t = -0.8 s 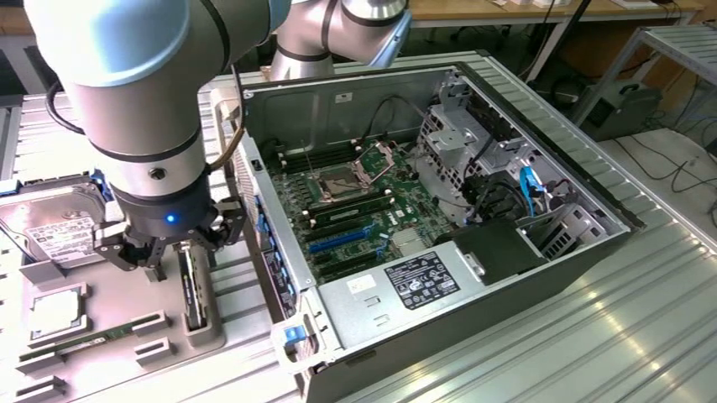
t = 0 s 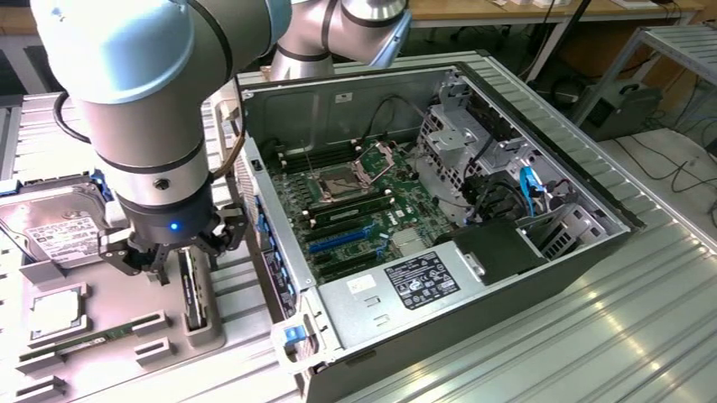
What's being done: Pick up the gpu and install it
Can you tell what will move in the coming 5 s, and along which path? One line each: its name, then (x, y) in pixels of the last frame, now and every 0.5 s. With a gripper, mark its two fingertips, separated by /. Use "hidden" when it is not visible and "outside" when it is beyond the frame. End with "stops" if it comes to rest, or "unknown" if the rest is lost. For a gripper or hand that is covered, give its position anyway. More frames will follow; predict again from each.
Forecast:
gripper: (213, 267)/(168, 279) (213, 270)/(169, 282) (214, 272)/(170, 284) (214, 272)/(170, 284) (211, 274)/(174, 284) (210, 274)/(175, 284) (206, 275)/(178, 283) (205, 276)/(177, 284) (201, 277)/(181, 283) stops

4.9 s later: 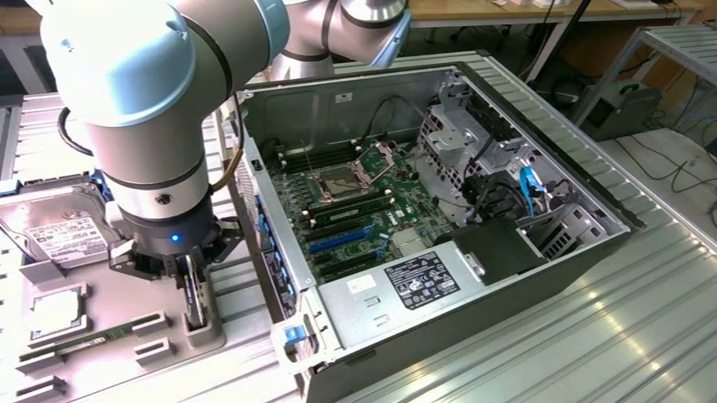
slim graphics card: (190, 281) (190, 281) (190, 281) (190, 281) (189, 277) (187, 272) (185, 268) (183, 264) (181, 258) (178, 252) (176, 247)
gripper: (199, 278)/(183, 282) (199, 278)/(183, 282) (199, 278)/(183, 282) (198, 277)/(183, 281) (197, 273)/(182, 278) (195, 268)/(179, 272) (194, 263)/(177, 268) (192, 259)/(175, 263) (190, 253)/(173, 257) (188, 248)/(171, 252) (187, 244)/(169, 248)

